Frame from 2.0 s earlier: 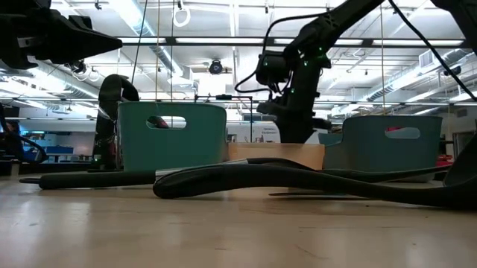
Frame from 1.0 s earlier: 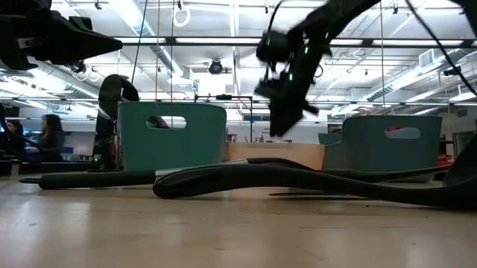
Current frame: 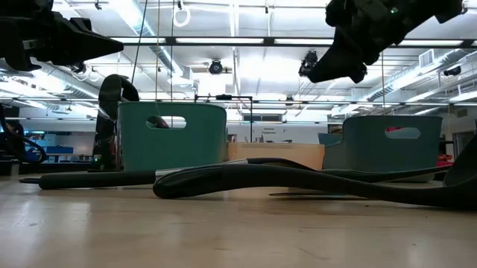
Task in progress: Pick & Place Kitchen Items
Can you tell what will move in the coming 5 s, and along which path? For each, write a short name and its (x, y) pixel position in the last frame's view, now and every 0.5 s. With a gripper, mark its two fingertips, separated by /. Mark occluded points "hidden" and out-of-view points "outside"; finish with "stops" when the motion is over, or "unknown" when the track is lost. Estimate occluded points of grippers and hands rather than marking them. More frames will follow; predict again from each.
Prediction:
black plastic ladle: (335, 181) (335, 181) (335, 181) (335, 181) (335, 181) (336, 180) (336, 177) (347, 153) (397, 48) (417, 18) (407, 26)
robot's right gripper: (308, 76)/(308, 79) (320, 29)/(320, 30) (324, 56)/(324, 57) (288, 66)/(287, 69) (309, 127)/(306, 130) (303, 168)/(304, 165) (319, 185)/(319, 181) (318, 184)/(319, 183) (298, 55)/(297, 59) outside outside

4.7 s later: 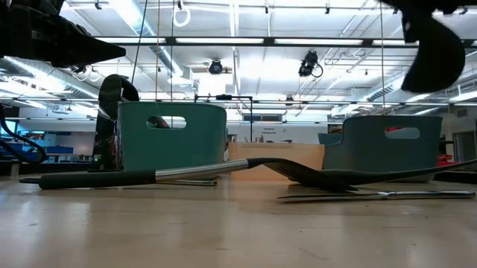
black plastic ladle: (417, 26) (401, 26) (384, 37) (364, 94) (362, 120) (361, 138) (361, 147) stops
robot's left gripper: (123, 51)/(123, 51) (123, 55)/(123, 55) (123, 55)/(123, 55) (123, 56)/(123, 56) (123, 57)/(123, 57) (123, 58)/(123, 58) (123, 58)/(123, 58) (123, 58)/(123, 58) (123, 58)/(123, 58) (122, 62)/(122, 62) (122, 63)/(122, 64)
robot's right gripper: outside outside (349, 21)/(350, 23) (333, 86)/(336, 87) (331, 121)/(334, 121) (335, 135)/(338, 135) (340, 146)/(343, 146) (332, 143)/(341, 144) (309, 65)/(314, 70) outside (373, 26)/(373, 26)

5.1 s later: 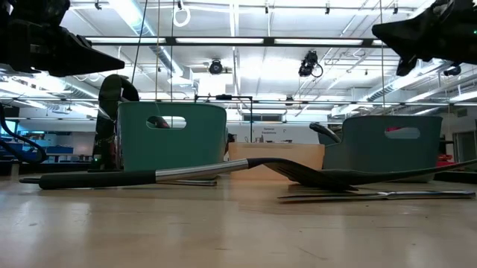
black spatula with steel shaft: (190, 174) (190, 174) (190, 174) (190, 174) (190, 174) (190, 173) (190, 171) (190, 170) (137, 56) (114, 9) (112, 6)
steel table knife: (376, 196) (376, 196) (376, 196) (376, 196) (376, 196) (378, 197) (380, 198) (382, 199) (408, 204) (419, 206) (419, 206)
robot's left gripper: (122, 64)/(122, 64) (122, 64)/(122, 64) (122, 54)/(121, 54) (107, 105)/(98, 102) (150, 161)/(137, 168) (148, 181)/(137, 191) (141, 187)/(136, 191) (133, 176)/(126, 180) (136, 61)/(127, 59) (89, 48)/(78, 41) (82, 55)/(71, 49)
robot's right gripper: (372, 30)/(371, 30) (369, 43)/(369, 43) (368, 61)/(367, 61) (368, 62)/(367, 62) (371, 63)/(370, 63) (370, 71)/(369, 71) (369, 72)/(369, 73) stops

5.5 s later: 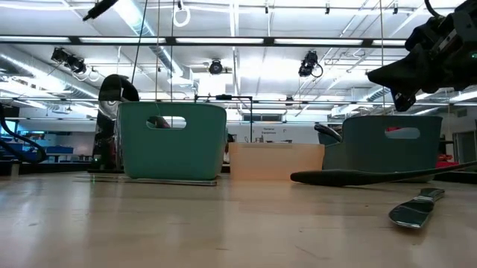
black spatula with steel shaft: (110, 3) (132, 41) (153, 80) (163, 94) (166, 91) (162, 90) (150, 103) (151, 113) (155, 121) stops
robot's left gripper: outside (141, 34)/(138, 39) (150, 69)/(145, 74) (158, 86)/(153, 90) (160, 80)/(154, 84) (154, 77)/(149, 80) (141, 84)/(135, 87) (146, 95)/(137, 100) (153, 77)/(141, 86) outside (120, 10)/(120, 10)

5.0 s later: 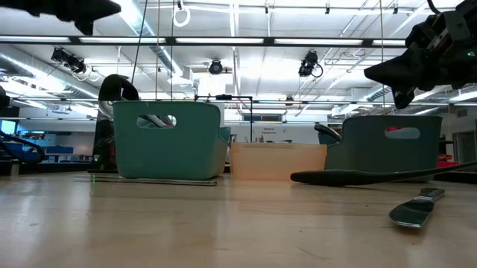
steel table knife: (419, 206) (419, 206) (419, 206) (419, 206) (419, 206) (414, 206) (403, 206) (381, 200) (376, 198) (374, 198) (371, 199)
robot's left gripper: (120, 10)/(120, 10) (130, 54)/(130, 54) stops
robot's right gripper: (363, 74)/(363, 74) (363, 71)/(363, 72) (349, 17)/(349, 17) (354, 44)/(347, 49) (426, 120)/(380, 126) (444, 192)/(396, 186) (425, 211)/(401, 206) (334, 223)/(330, 222) (291, 124)/(291, 124) (305, 183)/(305, 183) (294, 193)/(294, 193)

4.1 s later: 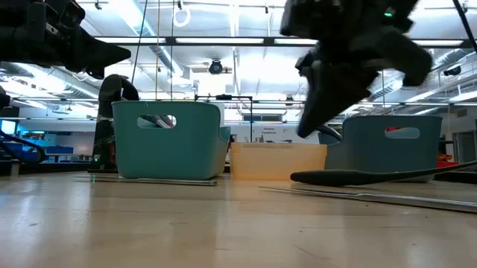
steel table knife: (376, 198) (373, 199) (370, 199) (367, 200) (365, 202) (364, 203) (364, 203) (364, 203) (364, 203) (360, 203) (355, 204)
robot's left gripper: (128, 56)/(128, 55) (128, 56)/(128, 56) (128, 57)/(128, 56) (128, 57)/(128, 56) (128, 57)/(128, 56) (125, 53)/(125, 53) (127, 46)/(127, 45) (164, 48)/(164, 48) (250, 84)/(249, 84) (250, 158)/(250, 158) (249, 159)/(248, 159)
robot's right gripper: (301, 132)/(301, 132) (300, 187)/(300, 187) (294, 194)/(294, 194) (293, 194)/(293, 194) (295, 195)/(295, 195) (301, 196)/(301, 196) (268, 99)/(268, 99) (321, 70)/(321, 70) (450, 119)/(443, 122) outside/(472, 177) outside/(476, 200)

